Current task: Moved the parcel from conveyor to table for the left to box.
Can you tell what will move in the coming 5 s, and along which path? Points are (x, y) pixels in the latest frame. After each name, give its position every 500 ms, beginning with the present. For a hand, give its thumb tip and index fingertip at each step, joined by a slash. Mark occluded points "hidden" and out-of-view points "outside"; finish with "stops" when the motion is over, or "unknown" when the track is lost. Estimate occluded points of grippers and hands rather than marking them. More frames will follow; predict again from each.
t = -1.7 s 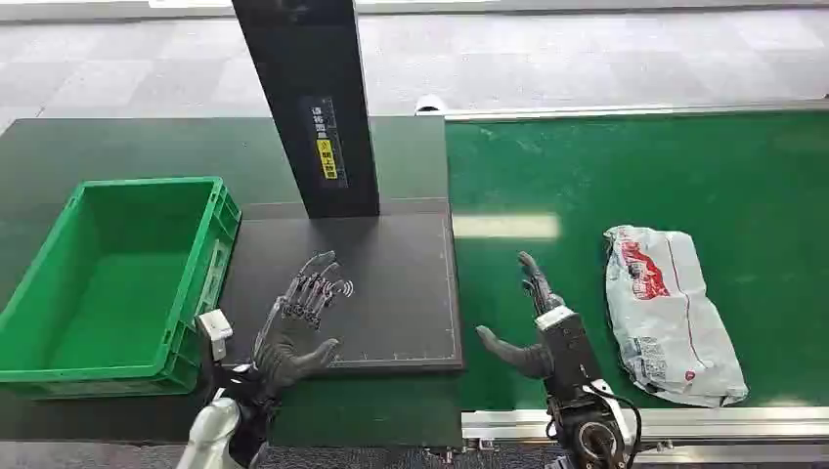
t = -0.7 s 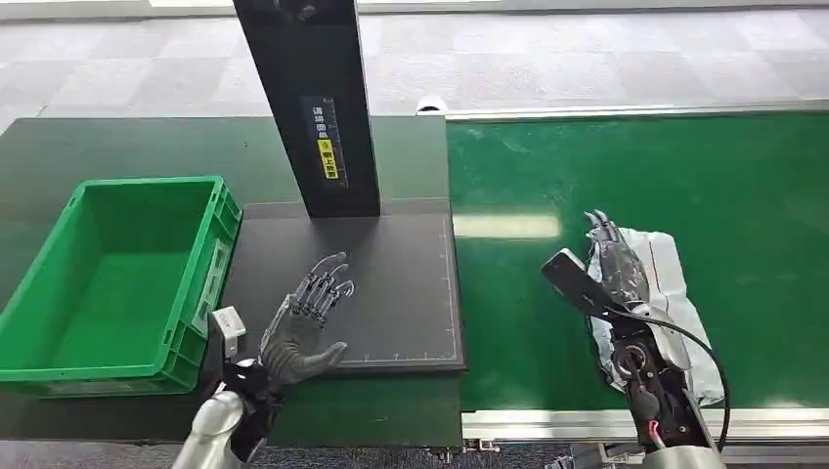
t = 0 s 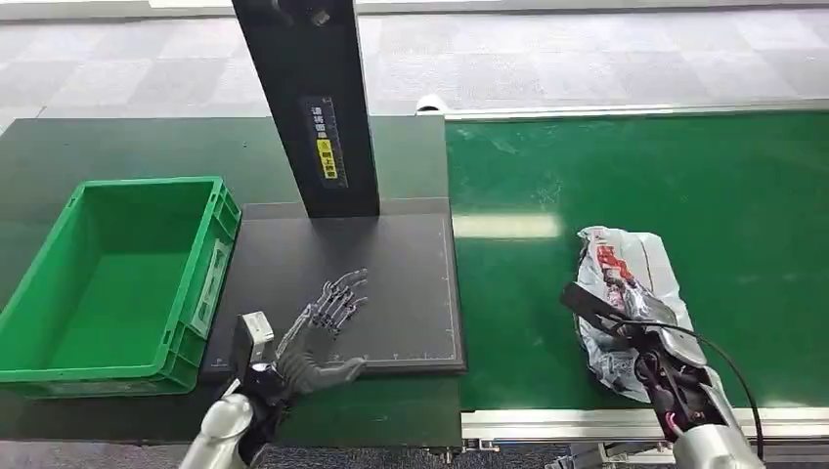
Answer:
white plastic parcel with red print: (636, 314) (632, 310) (629, 306) (634, 268) (641, 220) (596, 200) (507, 224) (444, 255) (398, 274) (377, 285) (375, 289)
left robot hand: (363, 361)/(365, 299) (360, 367)/(362, 304) (358, 372)/(359, 309) (345, 361)/(346, 296) (330, 346)/(329, 279) (324, 336)/(323, 267) (325, 331)/(325, 262) (333, 327)/(333, 260) (341, 324)/(345, 256) (348, 325)/(354, 255) (352, 324)/(357, 253)
right robot hand: (589, 306)/(609, 272) (593, 300)/(611, 273) (596, 294)/(613, 273) (605, 279)/(622, 254) (614, 261)/(633, 230) (577, 255)/(586, 222) (501, 267)/(497, 240) (442, 286)/(434, 265) (398, 303)/(390, 284) (378, 313)/(360, 275) (372, 314)/(356, 248)

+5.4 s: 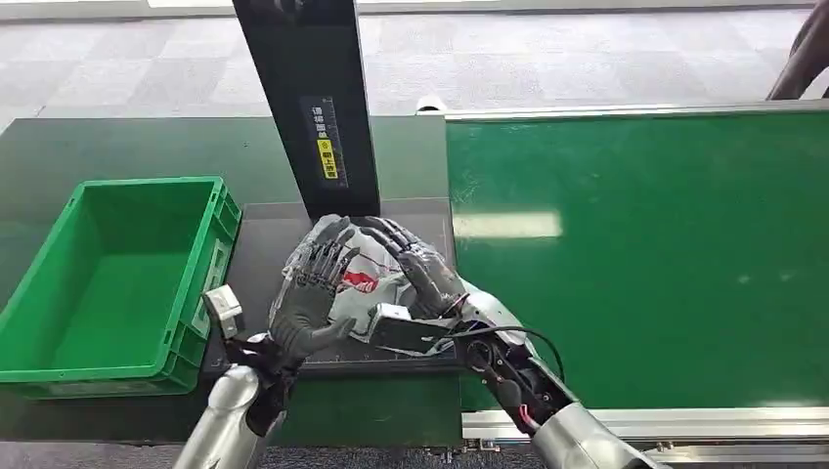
white plastic parcel with red print: (374, 289) (376, 289) (380, 290) (385, 290) (384, 290) (384, 289) (384, 287) (384, 285) (383, 280) (382, 276) (291, 257)
left robot hand: (352, 321)/(358, 250) (352, 317)/(354, 250) (339, 320)/(341, 254) (348, 317)/(325, 250) (374, 325)/(363, 239) (380, 320)/(378, 246) (380, 313)/(387, 257) (377, 307)/(389, 263) (370, 302)/(381, 265) (363, 298)/(373, 266) (287, 284)/(285, 250)
right robot hand: (367, 314)/(361, 227) (377, 314)/(391, 212) (468, 295)/(505, 200) (505, 299)/(553, 220) (507, 313)/(554, 236) (510, 319)/(559, 244) (514, 323)/(564, 250) (516, 325)/(568, 254) (518, 324)/(569, 254) (519, 324)/(570, 254) (521, 333)/(573, 262)

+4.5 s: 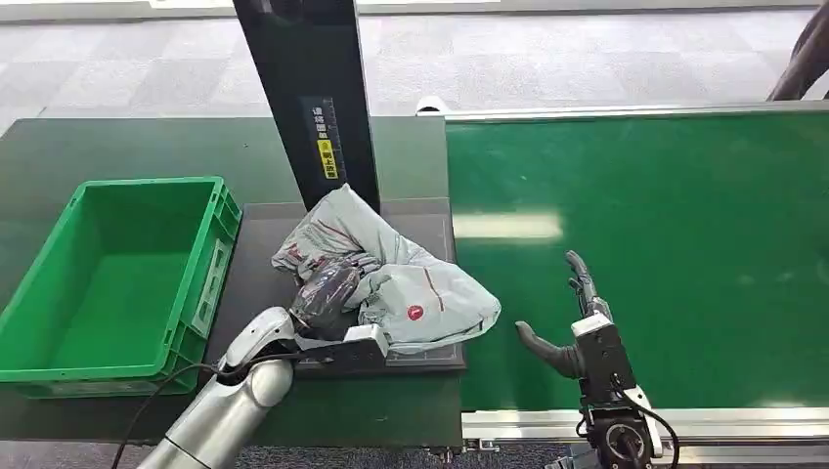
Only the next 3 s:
white plastic parcel with red print: (382, 276) (291, 257) (200, 238) (142, 234) (140, 244) (148, 241) (152, 238)
left robot hand: (363, 298)/(373, 266) (287, 284)/(285, 250) (211, 269)/(198, 234) (163, 261)/(142, 227) (149, 243)/(117, 211) (132, 208)/(77, 170) (127, 200)/(64, 150)
right robot hand: (519, 324)/(570, 254) (521, 333)/(573, 262) (523, 342)/(576, 270) (525, 348)/(579, 276) (528, 348)/(583, 277) (533, 349)/(590, 278) (535, 352)/(593, 281)

